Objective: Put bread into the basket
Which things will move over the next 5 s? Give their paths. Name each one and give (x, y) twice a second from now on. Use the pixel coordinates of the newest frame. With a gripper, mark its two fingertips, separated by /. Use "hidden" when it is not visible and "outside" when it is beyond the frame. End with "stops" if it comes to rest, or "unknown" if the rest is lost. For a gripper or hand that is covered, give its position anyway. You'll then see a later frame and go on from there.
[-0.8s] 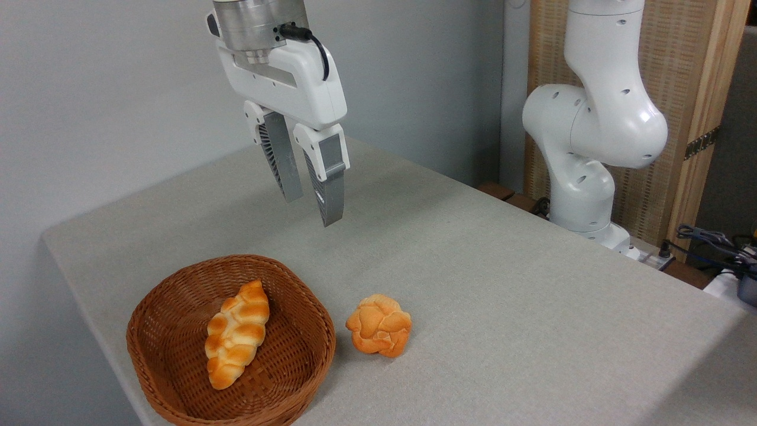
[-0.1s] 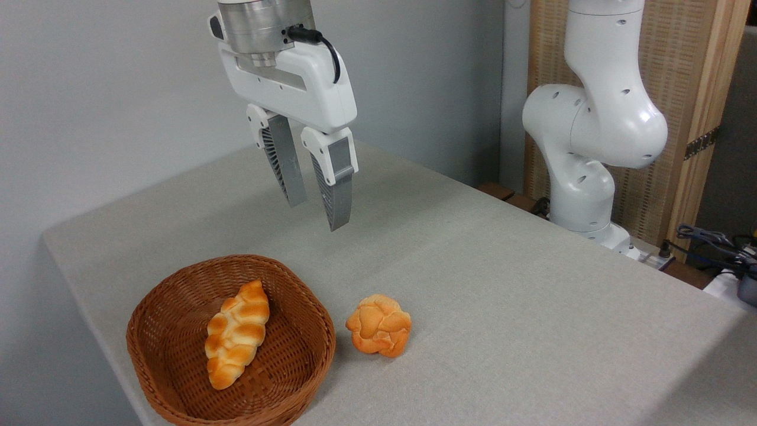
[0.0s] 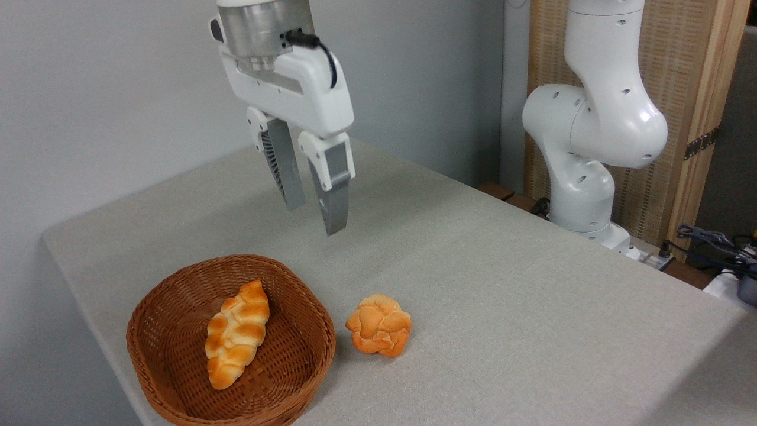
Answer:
round knotted bread roll: (378, 325) (378, 325) (384, 327) (389, 324) (393, 322) (397, 312) (333, 283) (272, 302) (260, 325) (273, 351) (282, 369)
robot gripper: (296, 206)/(336, 232) (337, 272)/(365, 304) (368, 314)/(393, 343) (376, 314)/(395, 336) (384, 314)/(398, 330) (390, 304)/(400, 314) (329, 270)/(335, 280) (271, 289)/(274, 300) (260, 311)/(263, 324) (253, 303)/(267, 329) (252, 255)/(287, 284)

